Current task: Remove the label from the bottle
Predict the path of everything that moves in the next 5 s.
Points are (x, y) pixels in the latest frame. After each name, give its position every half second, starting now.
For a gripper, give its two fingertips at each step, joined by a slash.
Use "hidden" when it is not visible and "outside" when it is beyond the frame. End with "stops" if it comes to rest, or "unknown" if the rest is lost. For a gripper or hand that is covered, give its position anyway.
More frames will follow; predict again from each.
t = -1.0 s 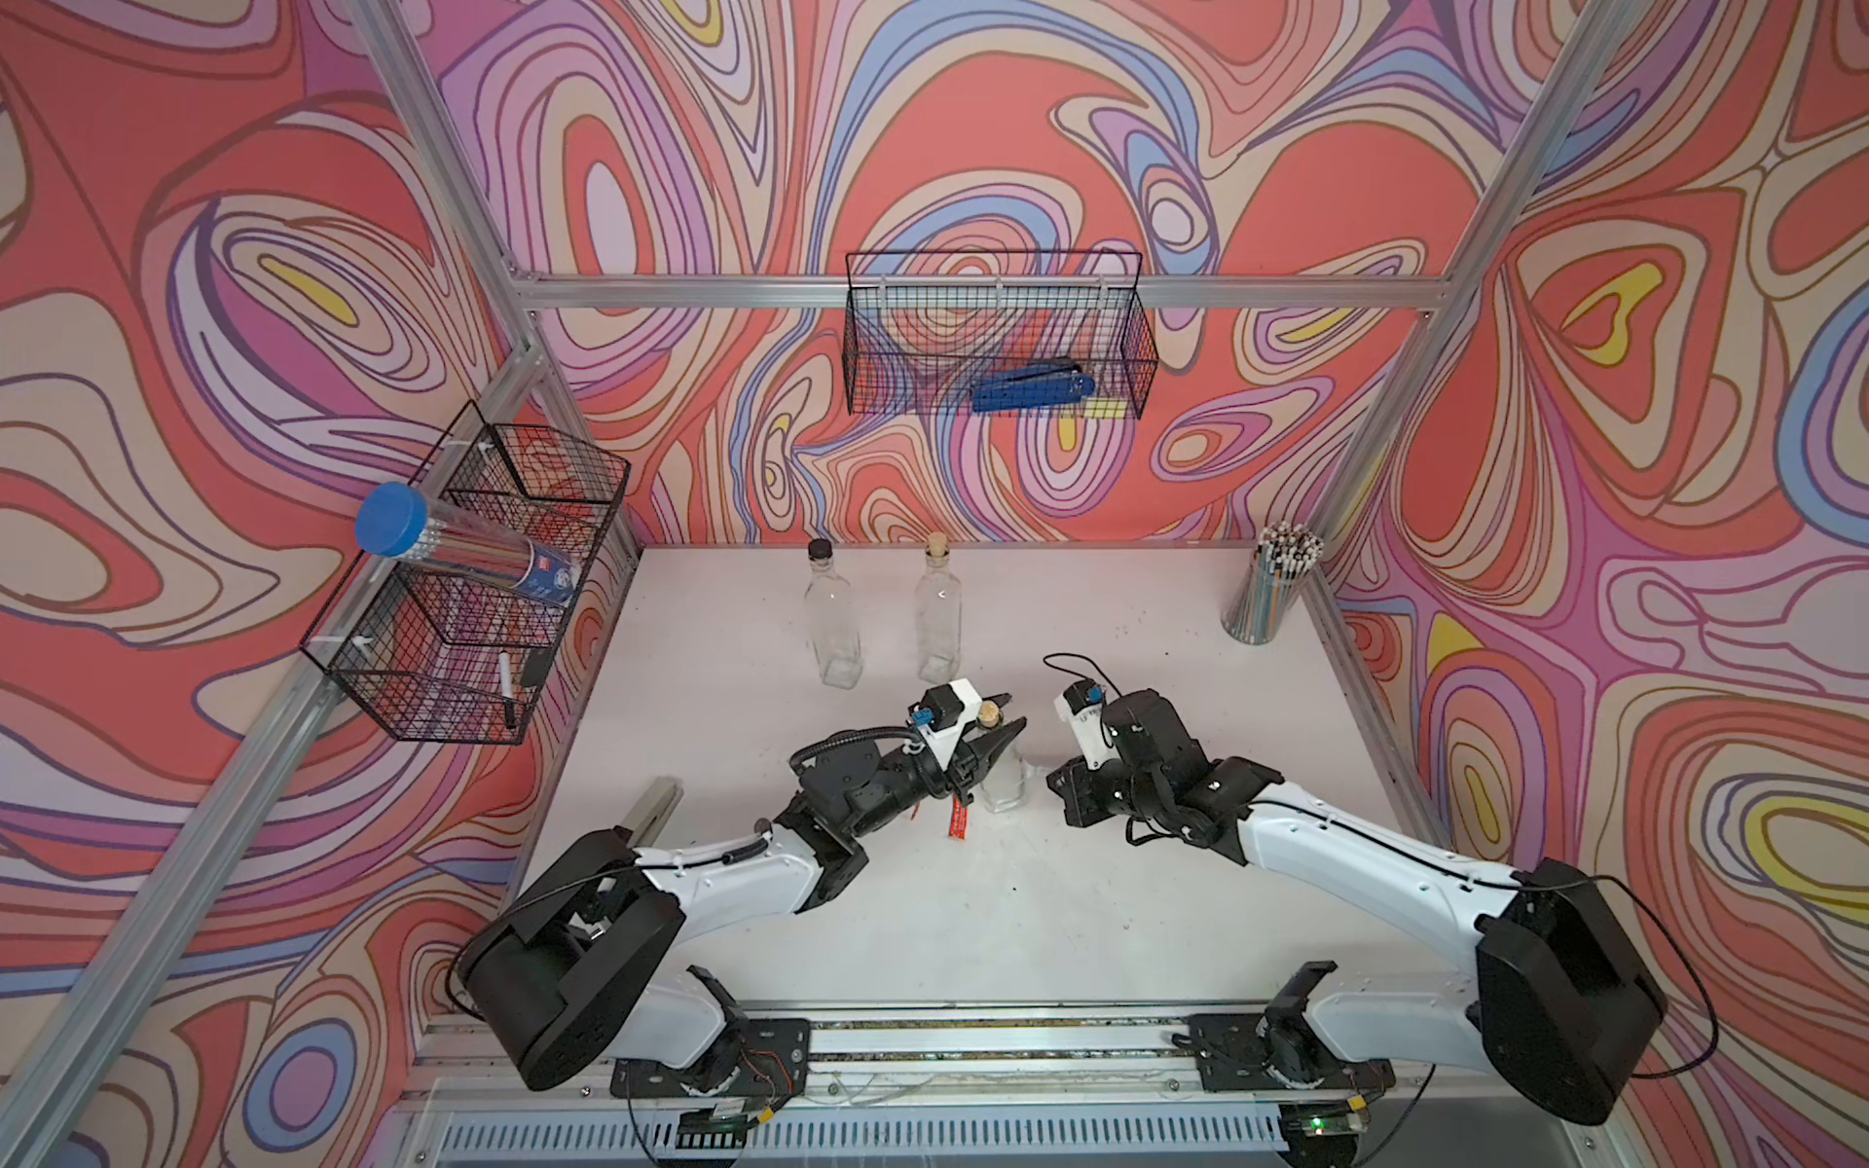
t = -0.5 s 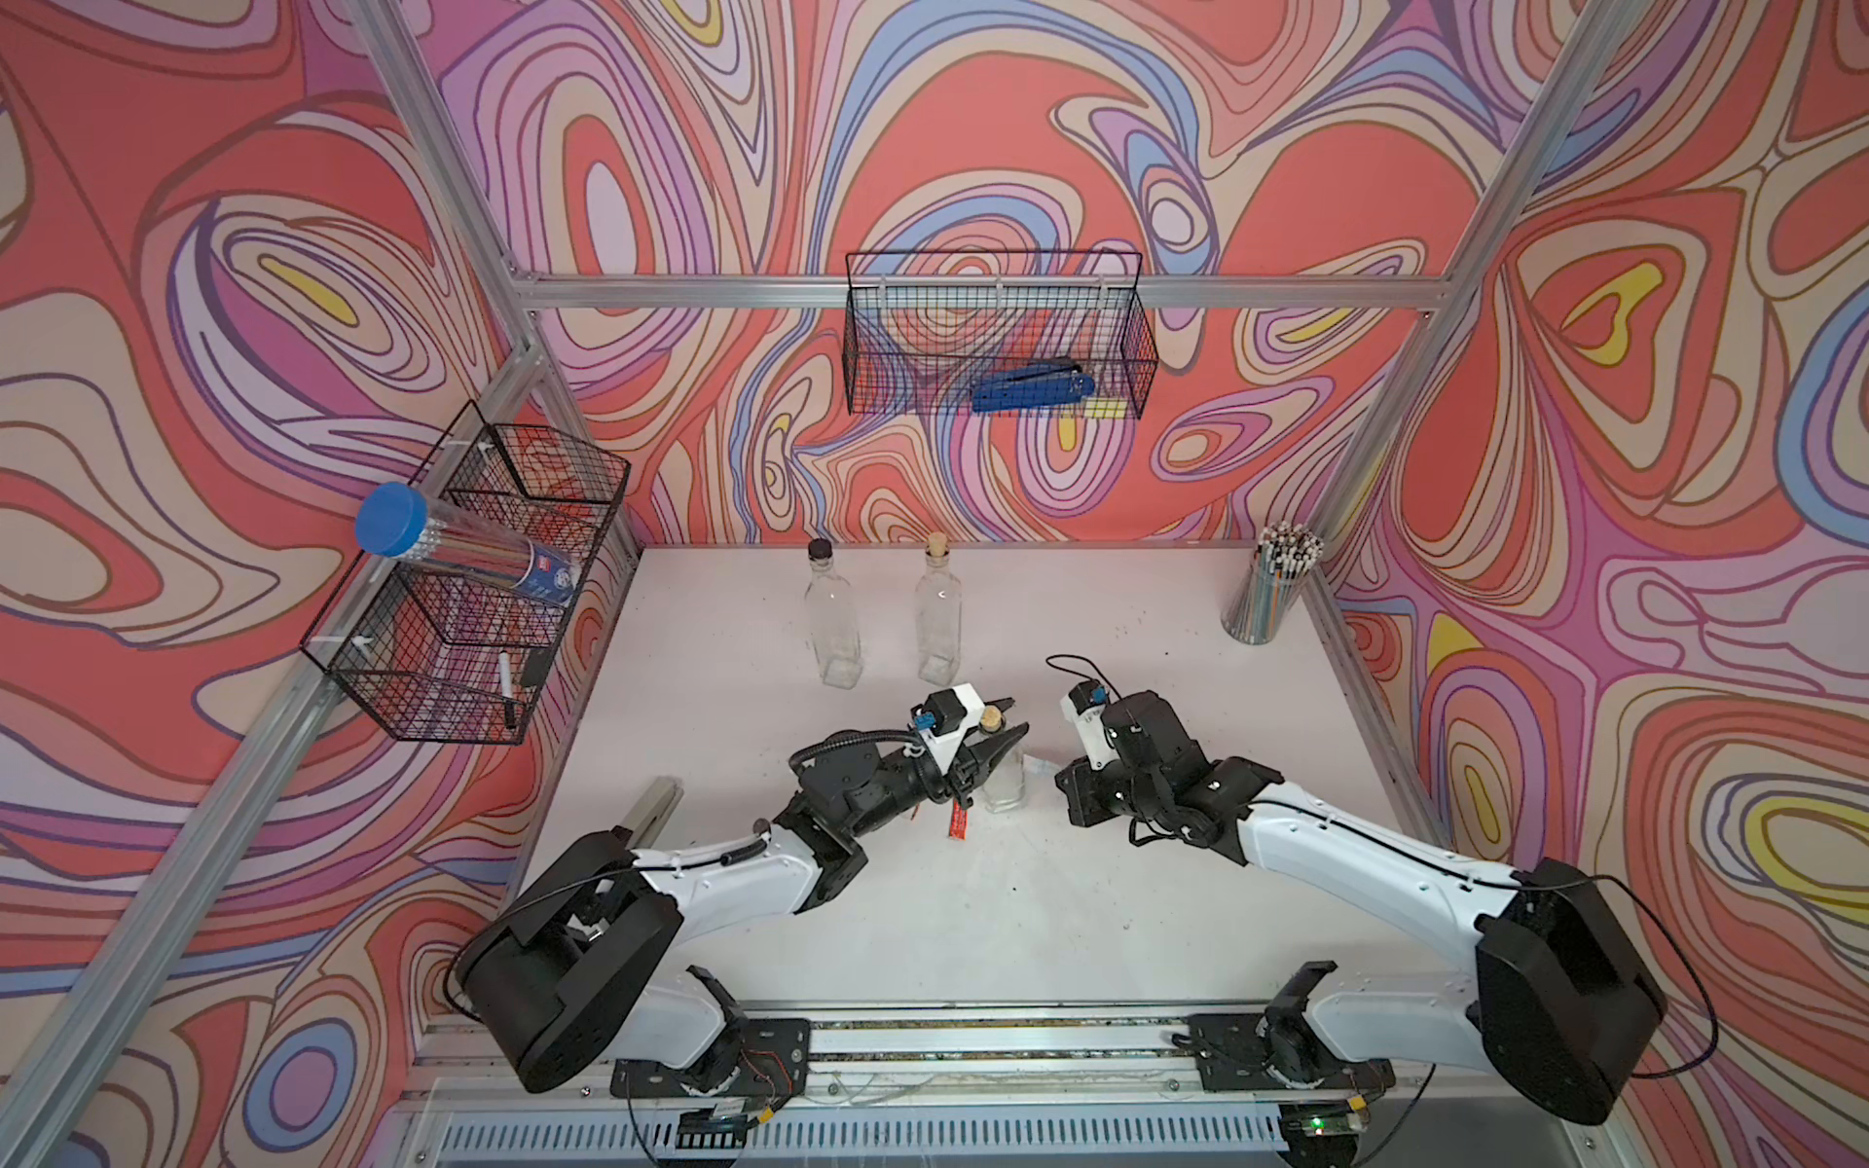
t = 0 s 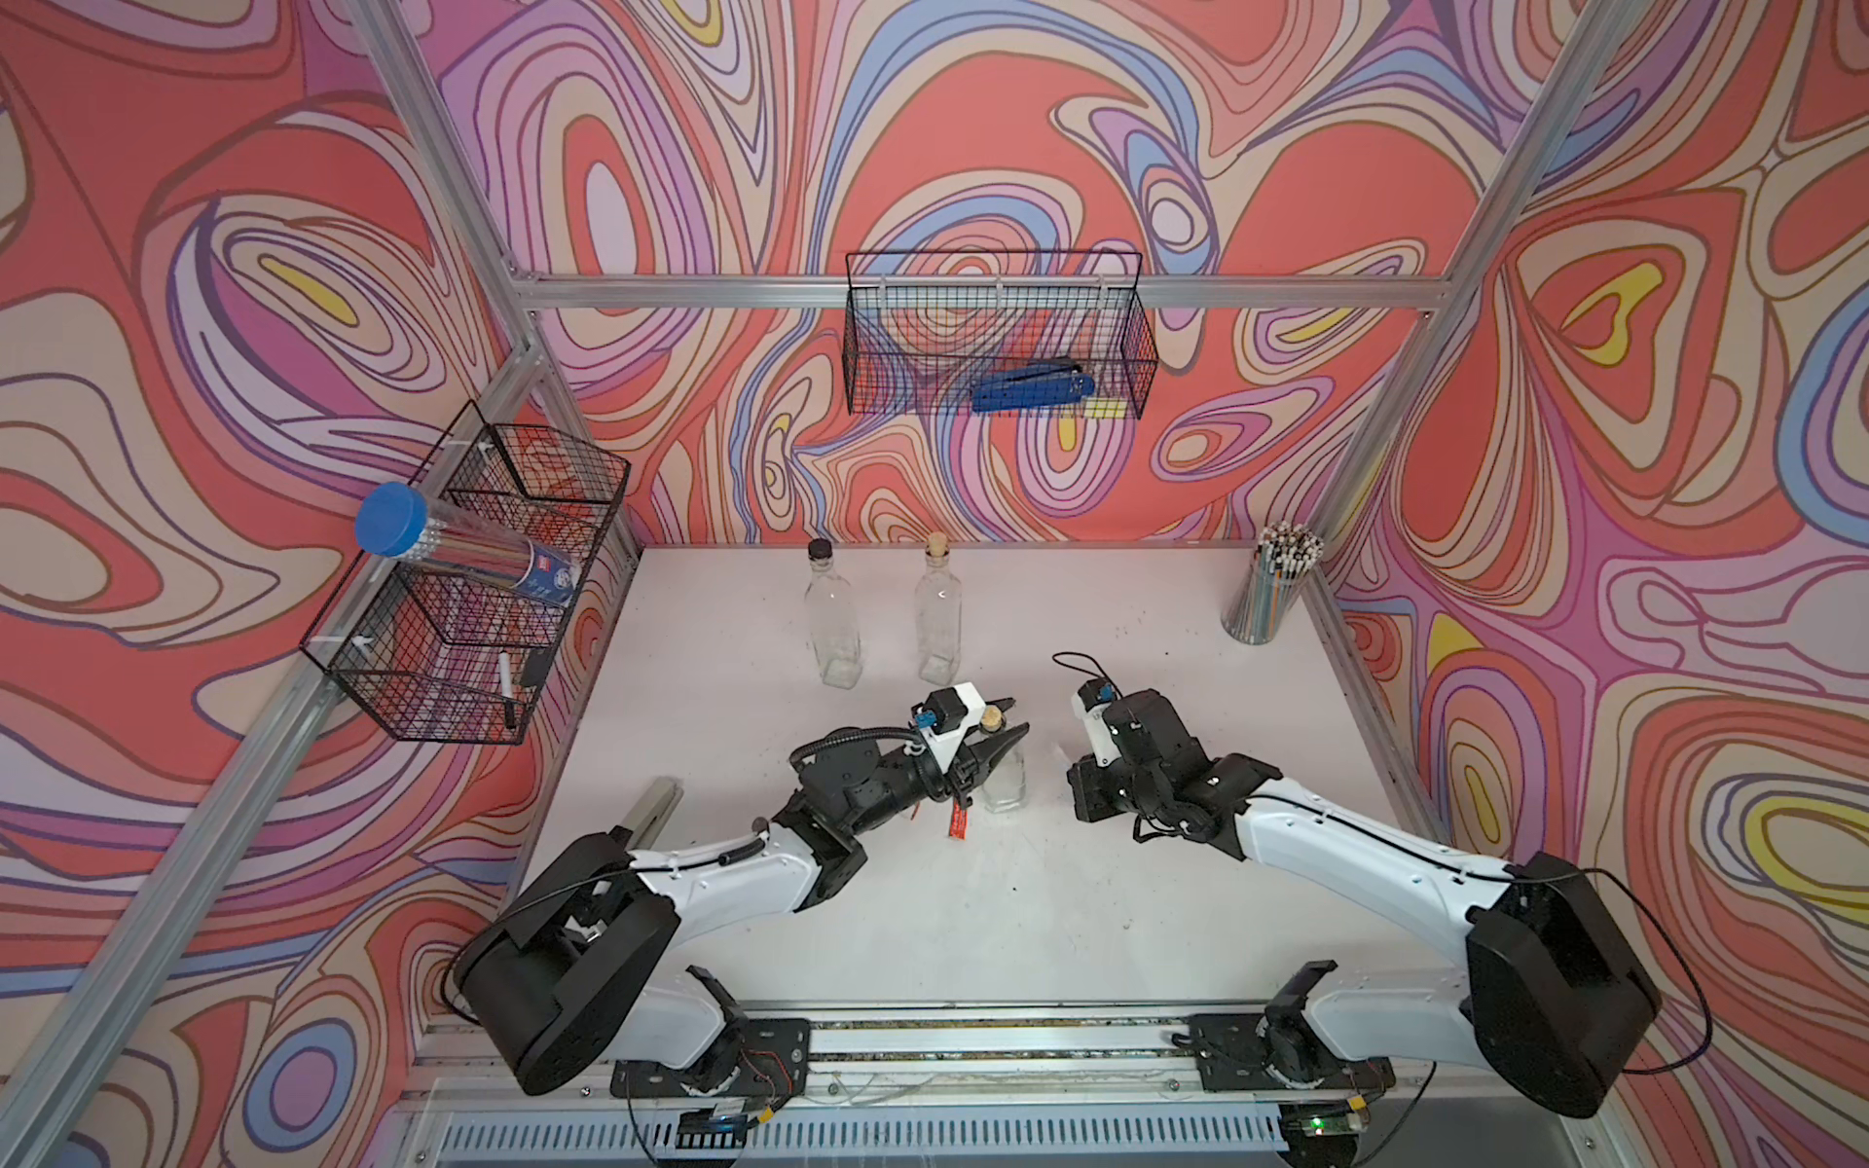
clear glass bottle with cork: (999, 768) (1005, 753) (1007, 749) (1008, 742) (1005, 706) (1005, 655) (998, 637) stops
robot's left gripper: (1012, 707)/(1027, 729) (1022, 678)/(1038, 696) (1022, 662)/(1042, 675) (1012, 652)/(1035, 662) (1012, 621)/(1035, 629) (1015, 575)/(1038, 581) (1004, 557)/(1026, 562) (999, 565)/(1029, 571) (983, 583)/(1030, 592) (969, 582)/(1022, 593) (965, 603)/(1018, 616)
robot's right gripper: (1070, 777)/(1072, 776) (1071, 778)/(1073, 777) (1060, 781)/(1079, 777) (1054, 783)/(1088, 775) (1054, 781)/(1094, 771) (1056, 785)/(1097, 775) (1056, 785)/(1097, 775) (1056, 785)/(1097, 776) (1053, 787)/(1097, 776) (1048, 785)/(1094, 774) (1030, 793)/(1089, 777)

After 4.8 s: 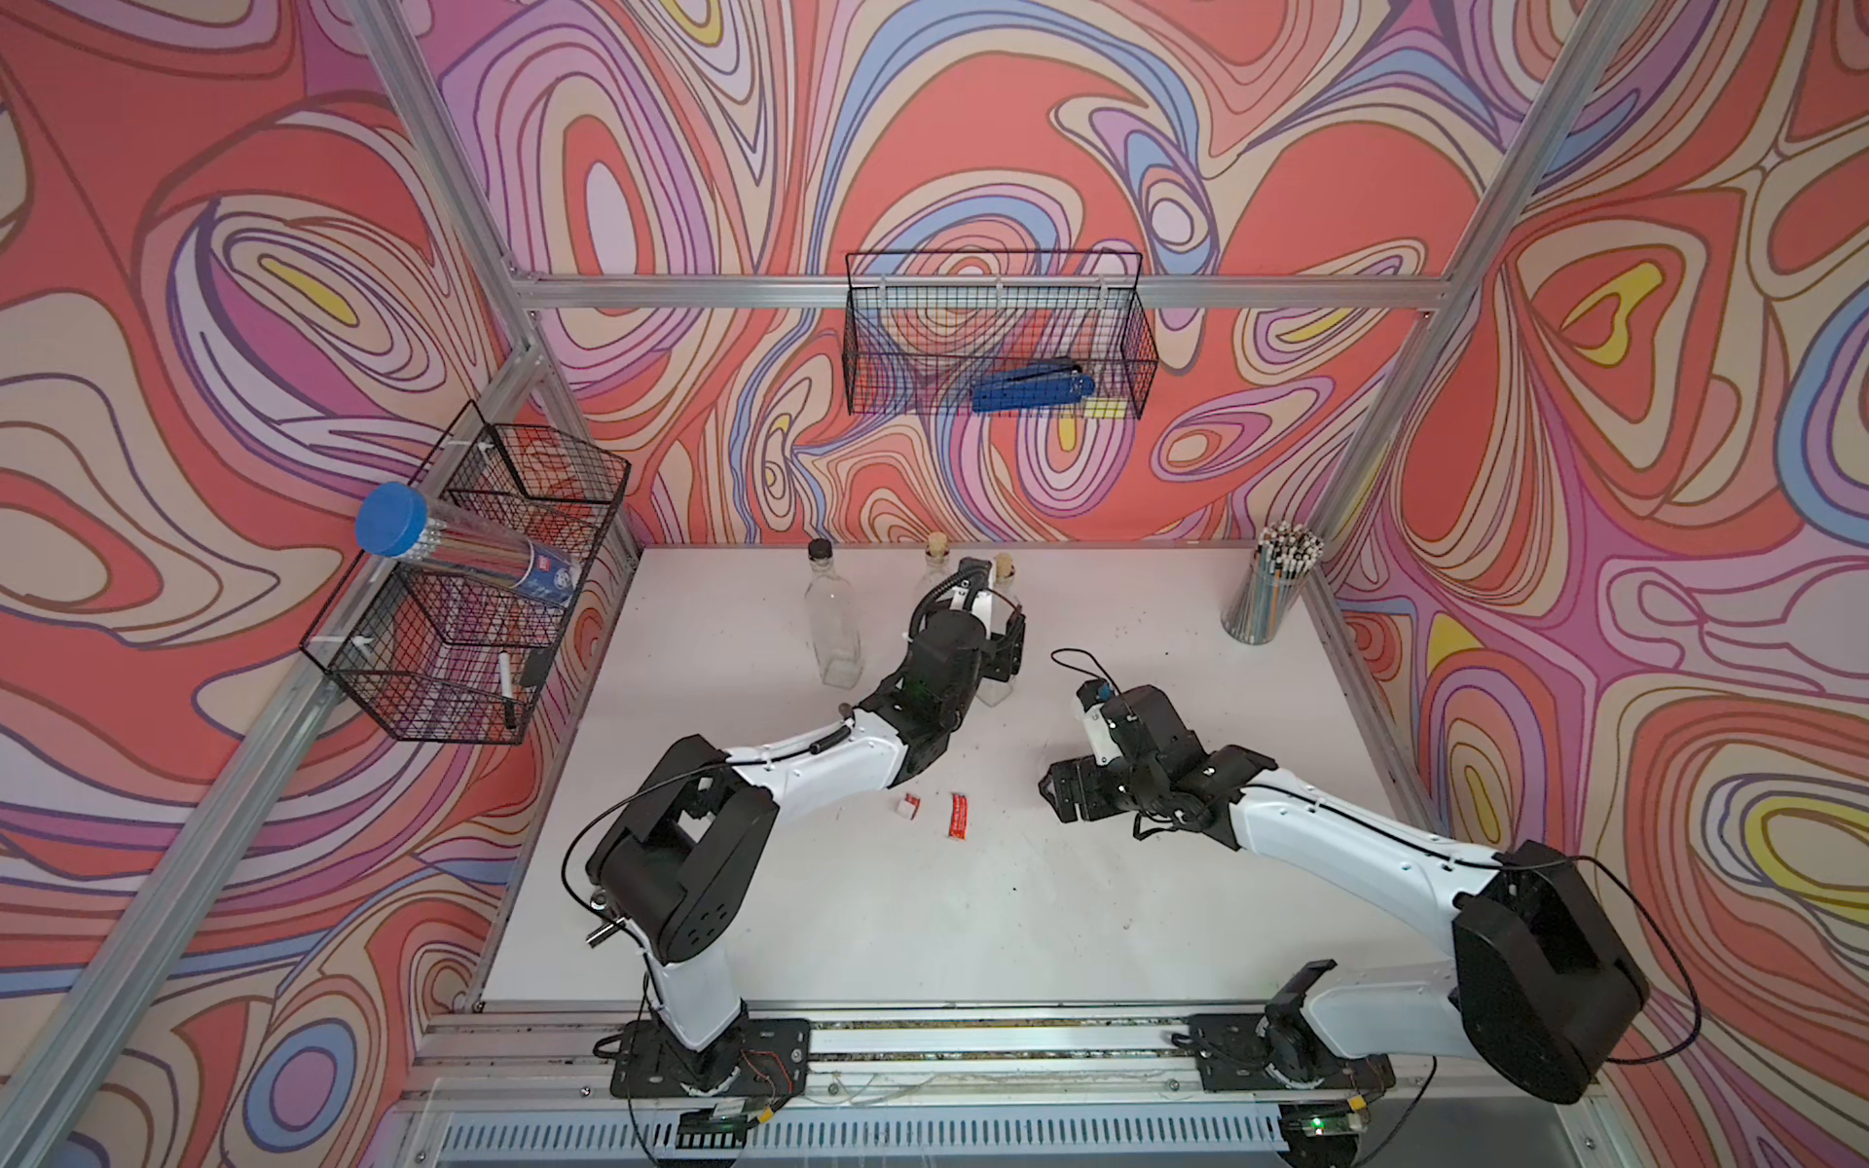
robot's left gripper: (967, 596)/(1021, 608) (970, 675)/(1015, 692) (980, 767)/(1014, 779) (944, 747)/(985, 761) (797, 736)/(877, 738) (746, 737)/(829, 737) (722, 745)/(803, 741) (695, 740)/(775, 729) (704, 730)/(779, 724) (709, 708)/(783, 702) (710, 712)/(783, 706)
robot's right gripper: (1041, 788)/(1097, 775) (1015, 794)/(1069, 777) (1004, 796)/(1052, 779) (1017, 770)/(1073, 756) (1079, 714)/(1151, 709) (1162, 653)/(1235, 661) (1204, 679)/(1273, 694) (1195, 673)/(1264, 685) stops

